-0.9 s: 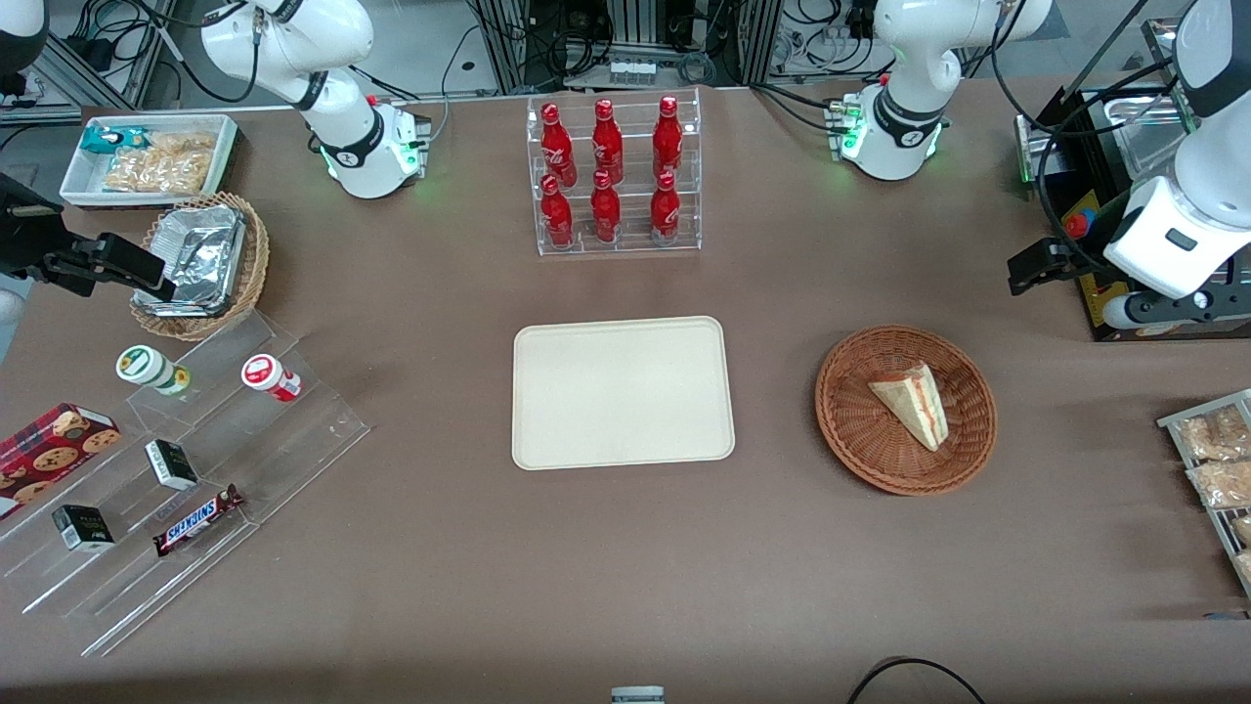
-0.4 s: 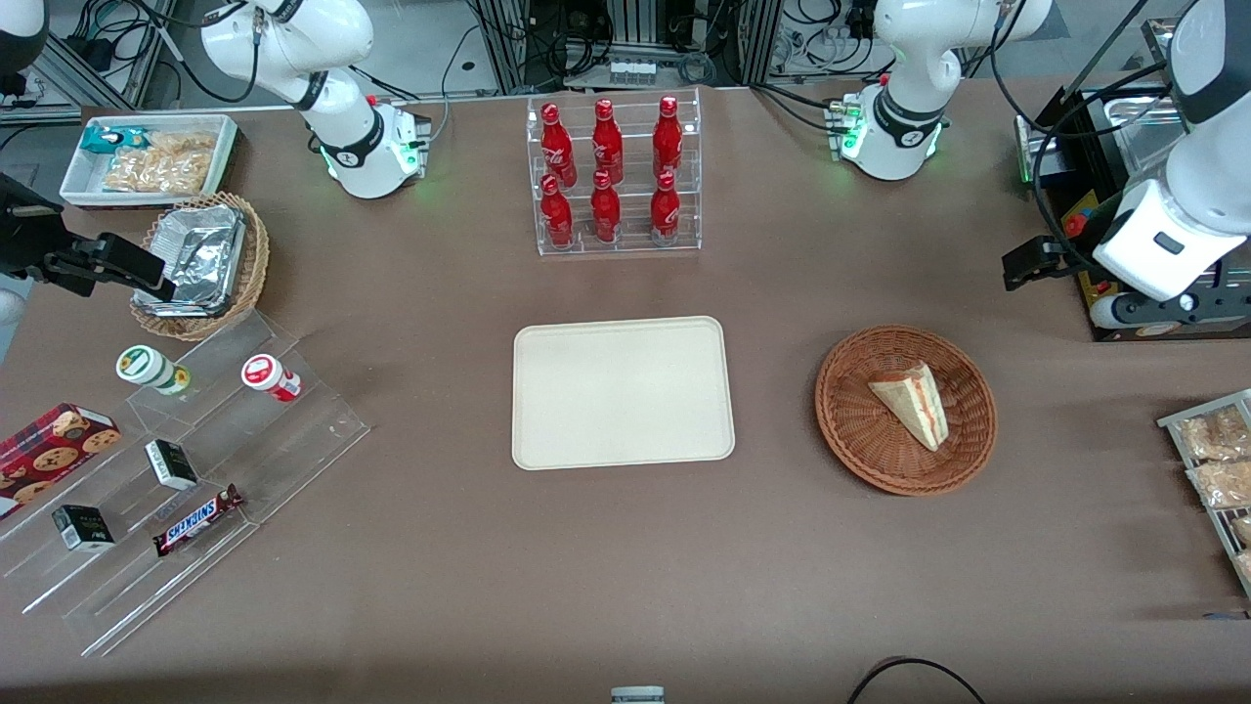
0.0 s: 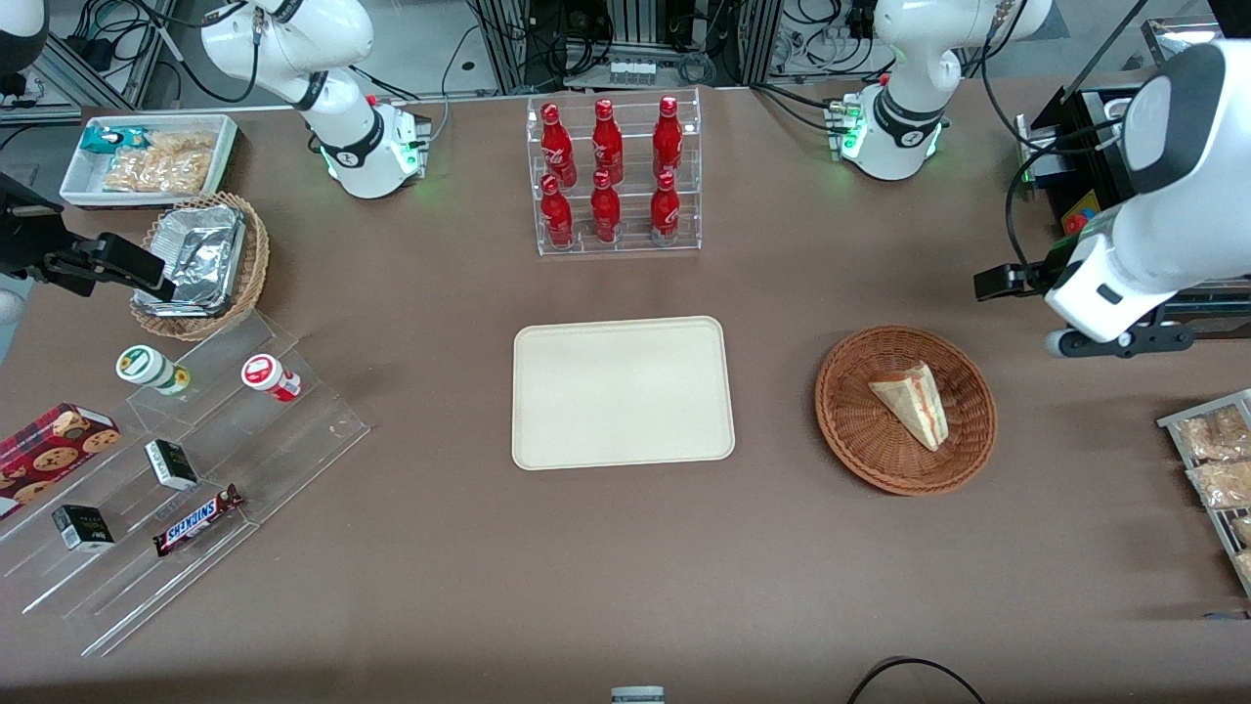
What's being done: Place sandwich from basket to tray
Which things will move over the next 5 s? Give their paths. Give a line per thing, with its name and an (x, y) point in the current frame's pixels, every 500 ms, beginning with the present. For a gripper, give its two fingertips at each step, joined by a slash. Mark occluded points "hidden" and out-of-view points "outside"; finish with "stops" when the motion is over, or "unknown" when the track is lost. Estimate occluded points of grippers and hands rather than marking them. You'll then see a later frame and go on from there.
triangular sandwich: (913, 403) (913, 403) (913, 403) (913, 403) (913, 403) (913, 403) (914, 399) (917, 391) (911, 385) (826, 383) (719, 383)
gripper: (983, 293)/(1054, 288) (954, 334)/(1019, 329) (935, 356)/(995, 350) (918, 376)/(967, 354) (909, 396)/(941, 358) (905, 395)/(934, 355) (896, 402)/(921, 369) (907, 390)/(915, 380) (910, 365)/(918, 360) (820, 353)/(829, 351) (709, 356)/(718, 354)

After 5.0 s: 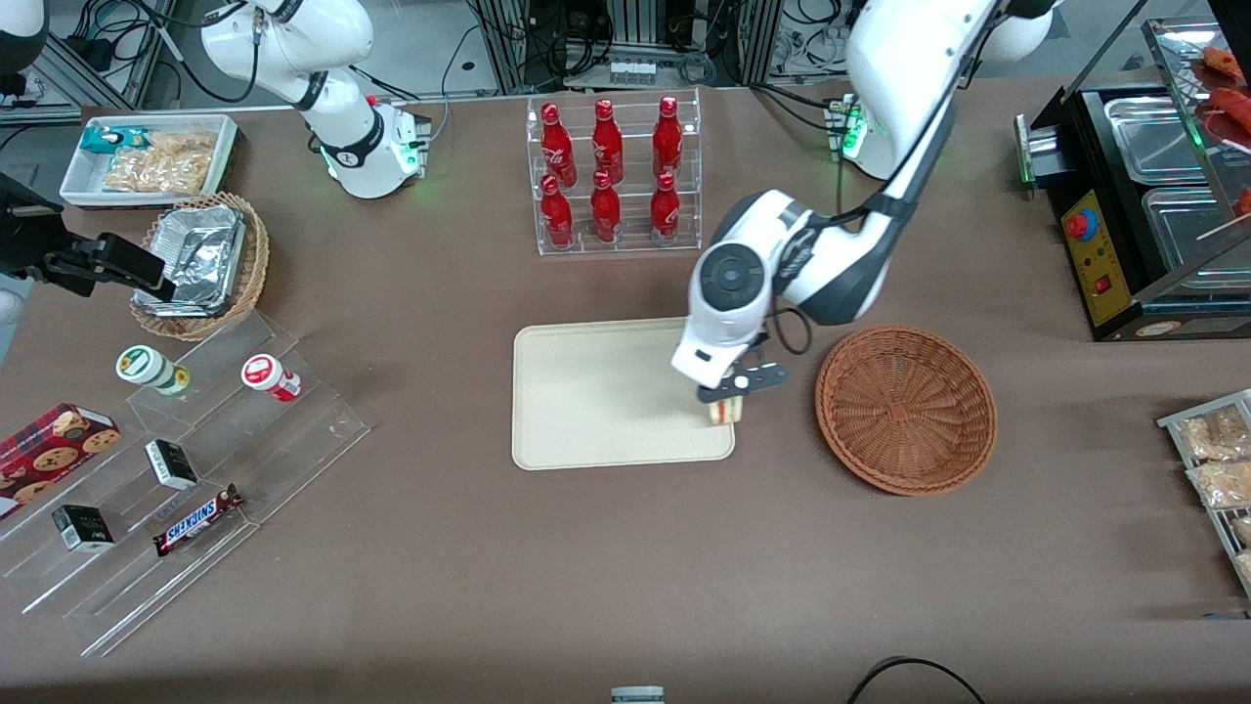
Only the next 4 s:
triangular sandwich: (721, 383) (689, 386) (658, 388) (626, 391) stops
gripper: (716, 356)/(724, 354) (644, 356)/(651, 353) (616, 366)/(624, 364) (600, 374)/(631, 363) (596, 360)/(650, 341) (667, 372)/(723, 349) (746, 383)/(805, 363) (843, 357)/(909, 343) (954, 305)/(1027, 303)

